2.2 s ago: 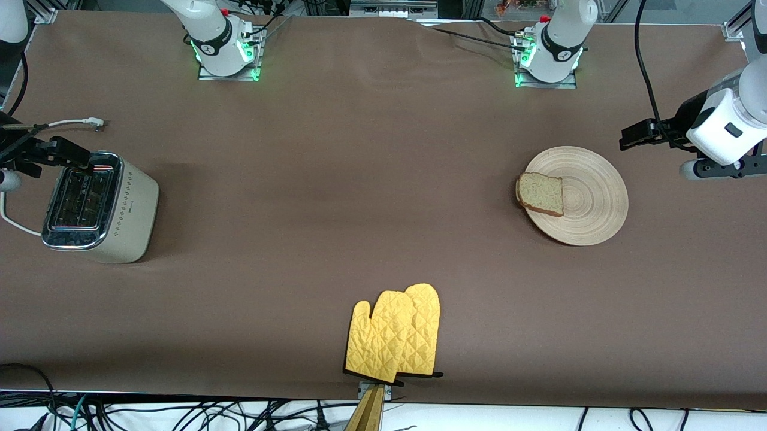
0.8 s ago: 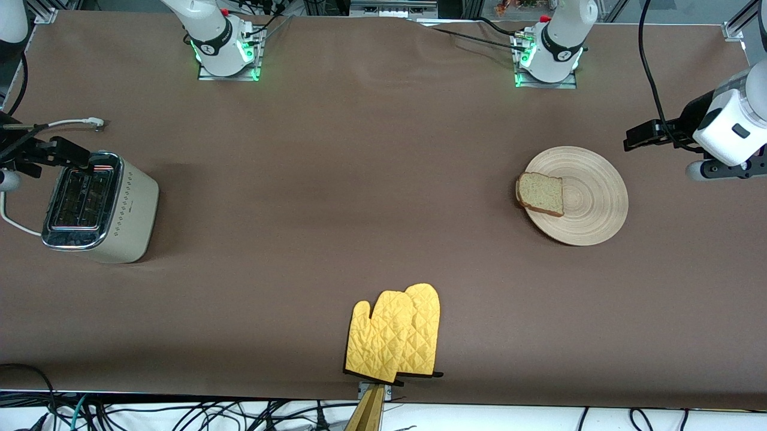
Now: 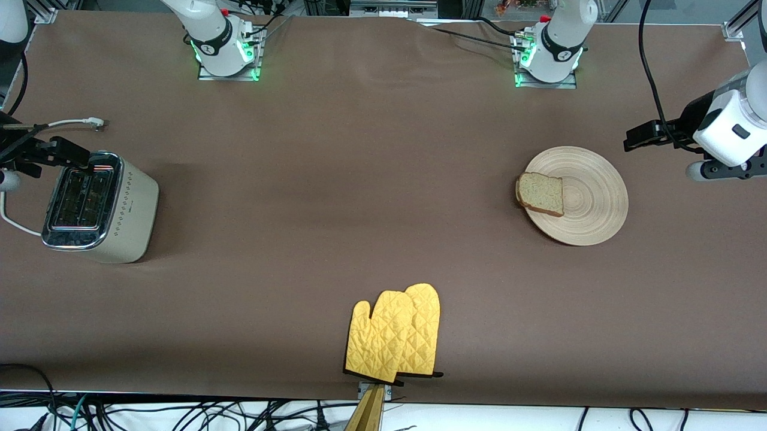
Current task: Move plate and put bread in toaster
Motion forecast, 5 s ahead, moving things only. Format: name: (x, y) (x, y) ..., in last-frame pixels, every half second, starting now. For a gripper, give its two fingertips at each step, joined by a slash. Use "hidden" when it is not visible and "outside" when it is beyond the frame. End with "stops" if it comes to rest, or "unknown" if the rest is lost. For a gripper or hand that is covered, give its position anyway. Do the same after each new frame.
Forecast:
robot's left gripper: (628, 146)/(672, 142) (628, 146)/(673, 143) (628, 147)/(673, 143) (628, 147)/(672, 143) (628, 148)/(672, 144) (637, 149)/(681, 144) (642, 157)/(685, 153) (652, 176)/(693, 173) (684, 179)/(719, 181) (674, 185)/(695, 191) (637, 190)/(648, 196)

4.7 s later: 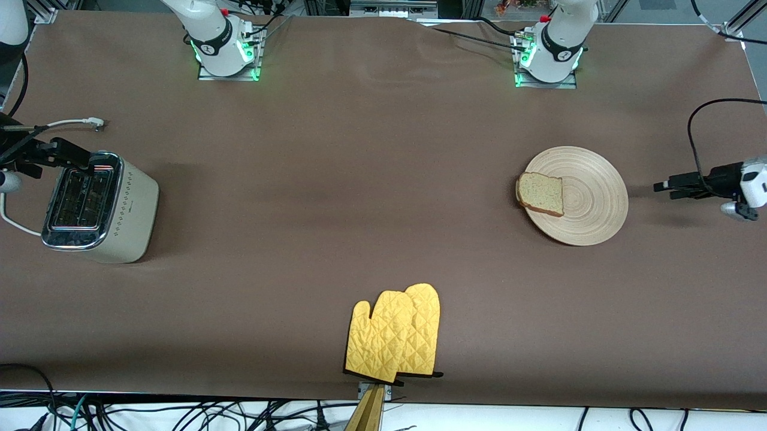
round wooden plate: (575, 195) (575, 195) (575, 195) (575, 195) (573, 195) (564, 197) (541, 200) (514, 206) (472, 211) (415, 215) (379, 208)
slice of bread: (541, 194) (541, 194) (541, 194) (541, 194) (538, 194) (528, 194) (505, 195) (479, 200) (437, 206) (381, 212) (346, 204)
robot's left gripper: (655, 188)/(670, 195) (624, 191)/(632, 196) (608, 192)/(615, 197) (602, 193)/(604, 195) (602, 193)/(603, 194) (593, 196)/(595, 198) (578, 200)/(578, 202) (558, 206)/(559, 208) (509, 210)/(509, 212) (454, 217)/(455, 217) (416, 207)/(417, 208)

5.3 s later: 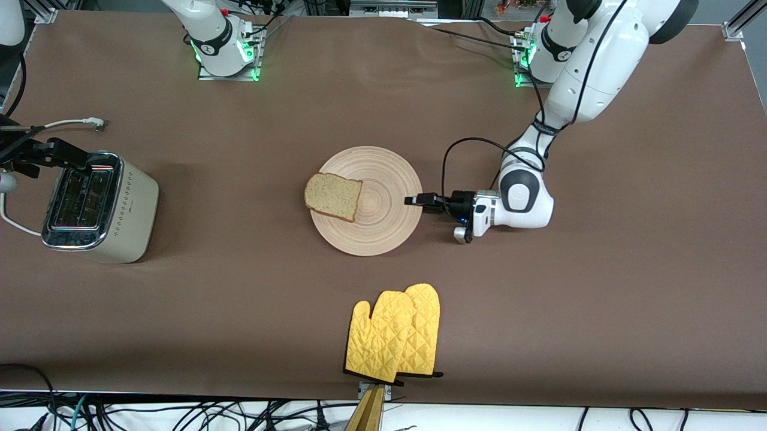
robot's left gripper: (405, 201)/(406, 202) (393, 196)/(394, 197) (394, 200)/(395, 201) (412, 214)/(417, 218) (495, 210)/(505, 216) (546, 175)/(575, 185) (599, 180)/(641, 191) (629, 168)/(675, 165) (647, 158)/(695, 153) stops
robot's right gripper: (39, 173)/(88, 172) (39, 173)/(88, 172) (39, 173)/(88, 172) (38, 173)/(87, 172) (57, 179)/(104, 176) (96, 177)/(135, 175) (178, 182)/(207, 190) (235, 177)/(262, 189) (269, 173)/(294, 187) (286, 176)/(310, 189) (297, 177)/(320, 188)

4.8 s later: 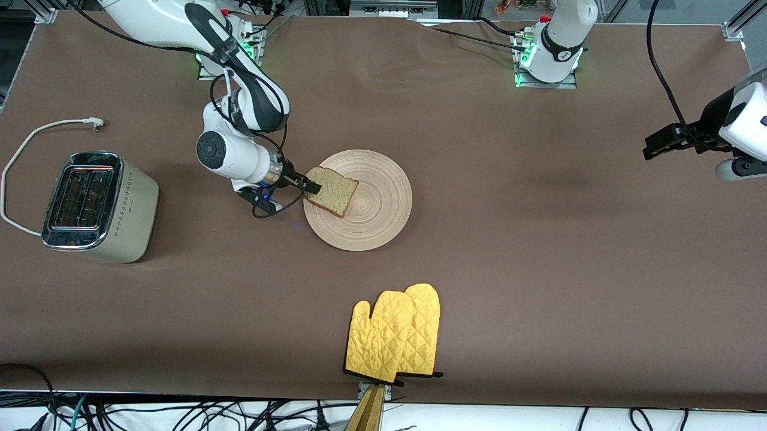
slice of bread: (330, 192) (330, 192) (333, 192) (322, 195) (272, 196) (194, 187) (117, 179) (66, 179) (59, 193) (64, 195) (74, 200)
robot's right gripper: (295, 176)/(319, 188) (303, 180)/(317, 187) (312, 182)/(317, 184) (310, 183)/(312, 184) (256, 188)/(259, 189) (159, 182)/(162, 182) (80, 173)/(83, 173) (24, 168)/(28, 168) (28, 186)/(32, 185) (34, 190)/(38, 190) (52, 198)/(55, 198)

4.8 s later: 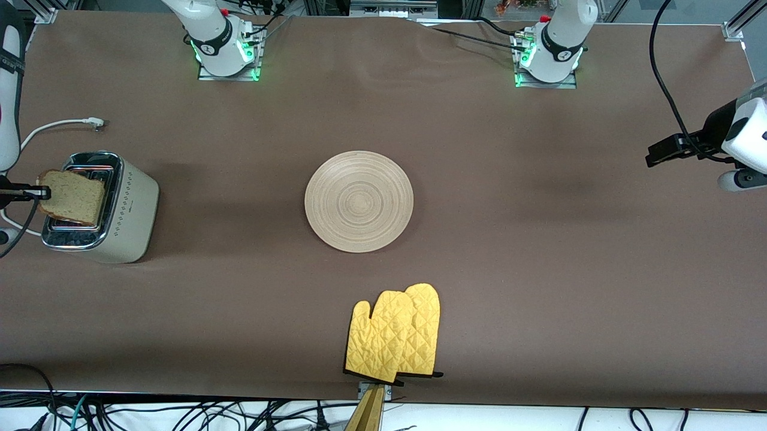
robot's right gripper: (45, 194)/(48, 194) (64, 206)/(67, 206) (71, 212)/(74, 212) (71, 208)/(74, 208) (67, 198)/(70, 198) (69, 194)/(78, 196) (50, 193)/(87, 200) (21, 198)/(65, 203) (51, 204)/(96, 203) (53, 197)/(100, 194) (68, 174)/(119, 170)

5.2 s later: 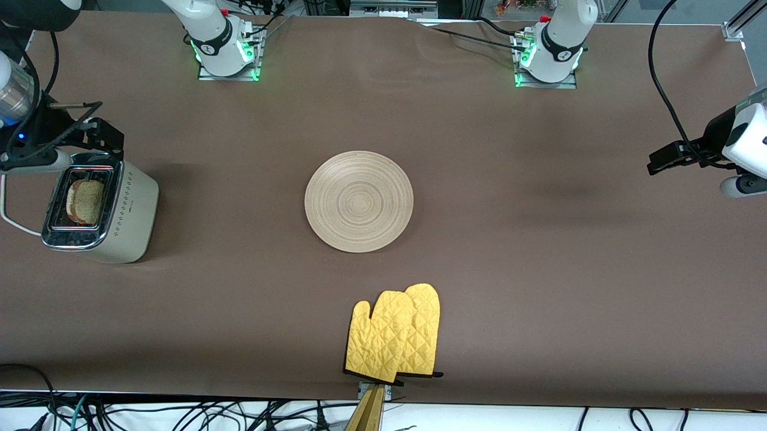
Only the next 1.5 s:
robot's right gripper: (66, 160)/(119, 156) (61, 145)/(111, 143) stops

